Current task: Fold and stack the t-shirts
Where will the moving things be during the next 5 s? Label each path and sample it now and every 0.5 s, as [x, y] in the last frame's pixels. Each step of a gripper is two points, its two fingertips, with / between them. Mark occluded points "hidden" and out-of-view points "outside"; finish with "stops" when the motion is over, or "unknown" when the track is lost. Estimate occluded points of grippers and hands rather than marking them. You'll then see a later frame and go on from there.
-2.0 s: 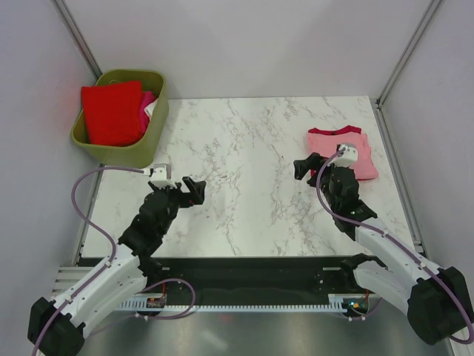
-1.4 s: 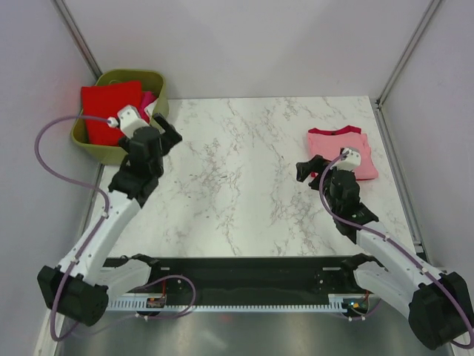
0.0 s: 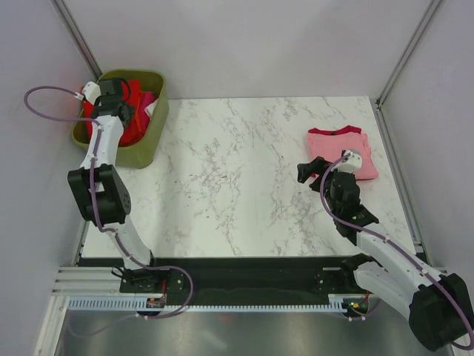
red t-shirt: [113, 113] [138, 95] [231, 162] [234, 190] [234, 190] [234, 190] [234, 190] [238, 189] [254, 182] [274, 173] [284, 178]
robot's left gripper: [127, 115]/[127, 115] [135, 56]/[135, 56] [185, 124]/[196, 111] [184, 175]/[204, 164] [199, 174]/[220, 167] [204, 168]/[224, 163] [204, 167]/[223, 163] [204, 167]/[224, 162] [204, 158]/[224, 153] [213, 159]/[233, 155] [251, 148]/[271, 148]
robot's right gripper: [300, 165]/[319, 171] [300, 165]/[319, 171] [300, 165]/[320, 171] [281, 170]/[291, 172] [271, 189]/[282, 189] [277, 193]/[288, 196] [270, 195]/[276, 197] [276, 186]/[276, 186] [292, 101]/[292, 101] [316, 157]/[316, 157] [327, 187]/[327, 187]

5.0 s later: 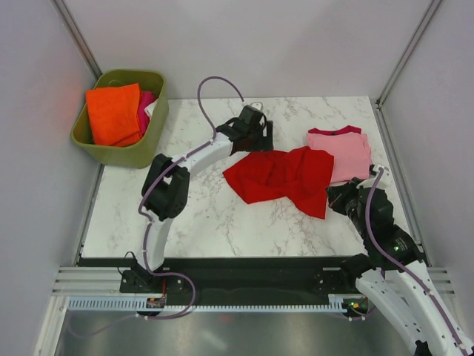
red t-shirt: [285, 178] [284, 178] [268, 172] [253, 181] [253, 181] [253, 181] [253, 181] [253, 181] [253, 180] [252, 171] [262, 159]
robot's left gripper: [252, 148]/[271, 147] [251, 162]/[251, 162] [194, 147]/[194, 147] [159, 191]/[178, 177] [171, 203]/[183, 193] [177, 191]/[189, 183] [191, 188]/[204, 182] [194, 198]/[204, 193] [193, 196]/[193, 196] [180, 166]/[180, 166] [142, 127]/[142, 127]
robot's right gripper: [327, 188]/[327, 188] [327, 188]/[327, 188] [329, 189]/[329, 189] [325, 194]/[325, 194] [324, 193]/[324, 193] [325, 194]/[325, 194] [324, 195]/[324, 195] [325, 195]/[325, 195] [325, 195]/[325, 195] [304, 167]/[304, 167] [358, 98]/[358, 98]

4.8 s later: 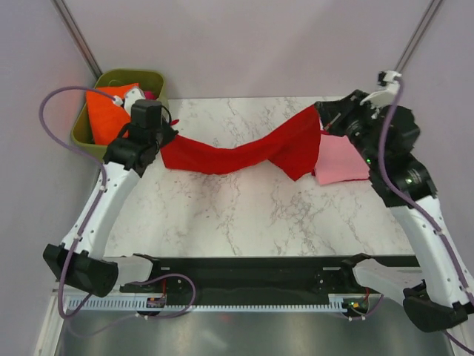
red t-shirt: [252, 148] [278, 174] [239, 200] [240, 119] [241, 73] [242, 108] [244, 143] [243, 155] [242, 155] stops
robot's left gripper: [169, 129]/[169, 129] [92, 136]/[92, 136] [142, 106]/[142, 106] [157, 61]/[157, 61] [149, 58]/[149, 58] [182, 149]/[182, 149] [180, 184]/[180, 184] [180, 183]/[180, 183] [181, 174]/[181, 174] [183, 165]/[183, 165] [179, 168]/[185, 163]
robot's right gripper: [317, 103]/[317, 103] [435, 126]/[435, 126] [356, 65]/[356, 65] [334, 36]/[334, 36] [347, 31]/[347, 31] [332, 115]/[332, 115] [332, 162]/[332, 162] [318, 164]/[318, 164] [319, 140]/[319, 140] [317, 128]/[317, 128] [300, 116]/[309, 124]

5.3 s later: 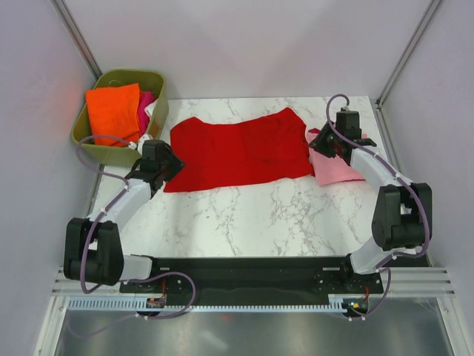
red t-shirt: [240, 151] [240, 151] [240, 151] [240, 151] [240, 151] [245, 153] [255, 157] stops
folded light pink t-shirt: [341, 156] [341, 156] [351, 154] [360, 151] stops
folded crimson t-shirt: [337, 151] [337, 151] [345, 149] [353, 146] stops
robot's left gripper: [176, 169]/[184, 162] [178, 181]/[185, 174] [178, 182]/[185, 176] [174, 183]/[181, 177] [171, 190]/[178, 184] [169, 195]/[175, 188] [170, 203]/[179, 193] [180, 194]/[183, 188] [178, 194]/[178, 194] stops
robot's right gripper: [310, 145]/[314, 148] [316, 168]/[316, 168] [336, 167]/[337, 168] [312, 163]/[320, 169] [306, 169]/[313, 174] [321, 174]/[321, 174] [329, 183]/[329, 183] [327, 184]/[327, 184] [327, 181]/[333, 187] [322, 185]/[326, 190] [326, 184]/[326, 184]

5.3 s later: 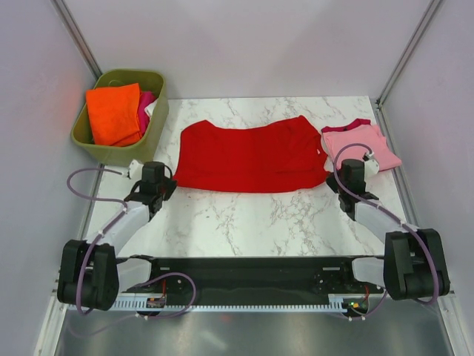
red t-shirt: [253, 157] [244, 146] [250, 150] [253, 131] [247, 88] [246, 92] [248, 123] [250, 154] [250, 162] stops
robot's left gripper: [173, 182]/[173, 182] [152, 139]/[152, 139] [104, 104]/[104, 104] [161, 109]/[161, 109] [139, 47]/[139, 47] [172, 148]/[172, 148] [170, 183]/[170, 183] [162, 214]/[174, 196] [163, 190]/[177, 176] [182, 180]/[198, 170] [237, 164]/[254, 160]
robot's right gripper: [329, 175]/[329, 175] [340, 127]/[340, 127] [394, 84]/[394, 84] [338, 75]/[338, 75] [355, 24]/[355, 24] [322, 132]/[322, 132] [324, 175]/[324, 175] [327, 188]/[336, 196] [309, 164]/[318, 168] [302, 162]/[312, 165] [304, 163]/[311, 164]

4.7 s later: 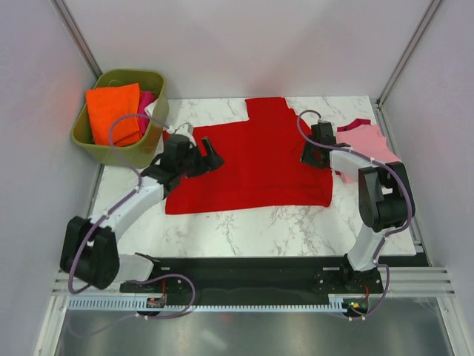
robot's left gripper: [204, 167]/[222, 160] [250, 168]/[266, 166] [265, 168]/[275, 166] [268, 174]/[275, 173] stops

